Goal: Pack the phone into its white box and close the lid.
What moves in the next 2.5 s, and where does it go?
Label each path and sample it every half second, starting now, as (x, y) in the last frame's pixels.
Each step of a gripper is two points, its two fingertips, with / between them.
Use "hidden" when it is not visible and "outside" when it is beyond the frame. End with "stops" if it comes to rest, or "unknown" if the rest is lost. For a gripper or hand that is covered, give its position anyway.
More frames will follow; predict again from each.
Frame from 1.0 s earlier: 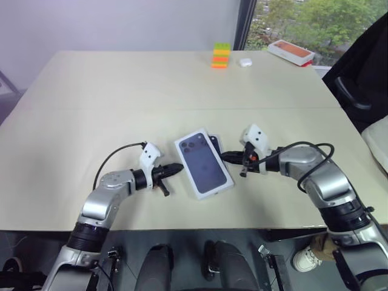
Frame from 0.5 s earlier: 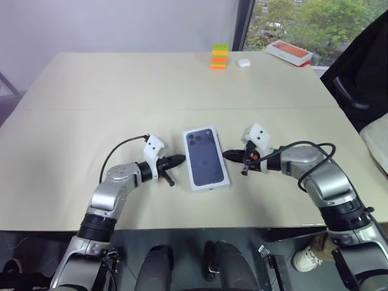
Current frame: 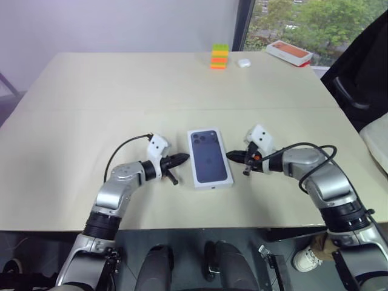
left gripper: (189, 155)/(189, 156) (188, 144)/(188, 146) (191, 135)/(192, 137) (198, 148)/(199, 149) (184, 153)/(187, 158) (151, 135)/(161, 149)
right gripper: (226, 154)/(226, 156) (229, 143)/(229, 145) (226, 132)/(226, 134) (219, 152)/(219, 153) (228, 162)/(225, 168) (244, 129)/(235, 145)

